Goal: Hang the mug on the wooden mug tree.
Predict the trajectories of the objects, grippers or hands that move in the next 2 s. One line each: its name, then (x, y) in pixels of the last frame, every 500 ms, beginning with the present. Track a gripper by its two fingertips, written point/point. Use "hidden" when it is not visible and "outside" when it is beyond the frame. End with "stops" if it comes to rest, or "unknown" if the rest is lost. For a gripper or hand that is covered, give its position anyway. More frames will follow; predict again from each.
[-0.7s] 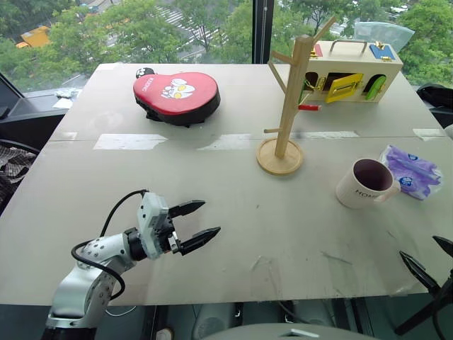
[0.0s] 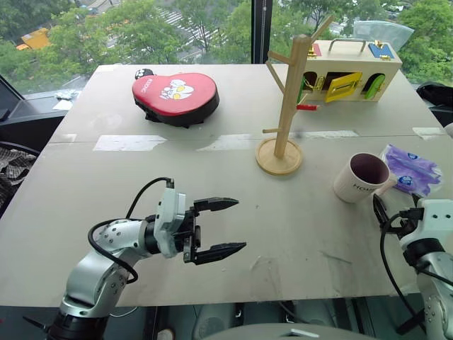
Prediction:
pale pink mug with lettering: (363, 178) (360, 173) (356, 167) (321, 131) (302, 127)
left gripper: (239, 202)/(246, 244) (233, 187)/(246, 224) (224, 170)/(243, 202) (210, 167)/(230, 196) (206, 166)/(229, 193)
right gripper: (374, 193)/(413, 193) (372, 182)/(398, 179) (371, 170)/(378, 164) (339, 123)/(344, 114) (321, 127)/(333, 109)

